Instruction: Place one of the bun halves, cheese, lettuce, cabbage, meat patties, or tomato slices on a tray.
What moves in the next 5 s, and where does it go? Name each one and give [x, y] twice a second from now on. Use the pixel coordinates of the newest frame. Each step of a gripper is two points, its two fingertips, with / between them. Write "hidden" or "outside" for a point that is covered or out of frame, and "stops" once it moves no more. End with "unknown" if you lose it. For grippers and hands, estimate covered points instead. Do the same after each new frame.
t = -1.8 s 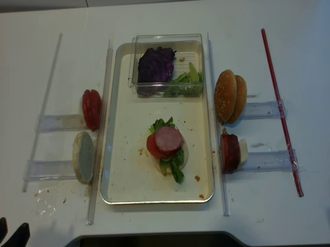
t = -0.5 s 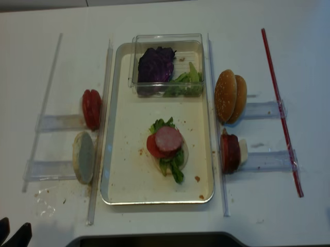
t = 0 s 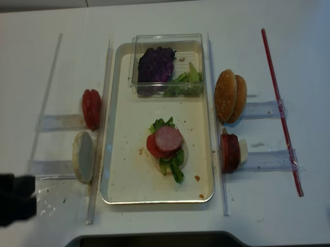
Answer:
purple cabbage leaf: [154, 66] [154, 66] [154, 66] [154, 66] [154, 66] [154, 66] [154, 66] [154, 66] [154, 67] [154, 66] [153, 58]
robot's left gripper: outside/[12, 188] [4, 94]/[22, 93] [20, 37]/[36, 35] [40, 42]/[63, 42] [115, 42]/[137, 43] [145, 52]/[166, 52] [149, 63]/[170, 64] [151, 72]/[170, 72] [159, 72]/[161, 72] [157, 68]/[157, 68] [156, 54]/[156, 54]

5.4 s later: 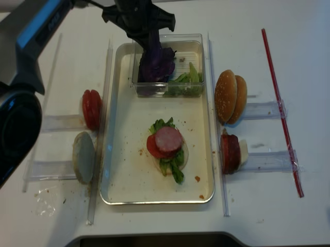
purple cabbage leaf: [152, 50] [151, 44] [153, 79] [155, 113] [159, 133] [164, 141] [168, 142] [169, 141] stops
robot's left gripper: [156, 43]/[156, 43] [154, 39]/[154, 39] [151, 61]/[151, 61] [167, 113]/[167, 113] [171, 122]/[171, 122] [175, 130]/[175, 130] [180, 132]/[180, 132] [178, 133]/[178, 133] [172, 135]/[180, 136] [168, 133]/[184, 135] [173, 112]/[192, 114]

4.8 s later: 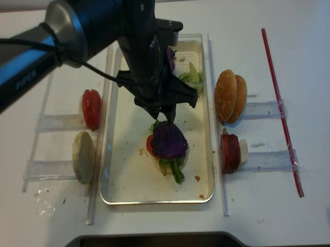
robot's left gripper: [174, 113]/[190, 115] [175, 113]/[194, 115] [148, 92]/[168, 91] [108, 69]/[127, 66] [57, 61]/[77, 58] [12, 72]/[33, 69] outside/[15, 99] outside outside outside outside

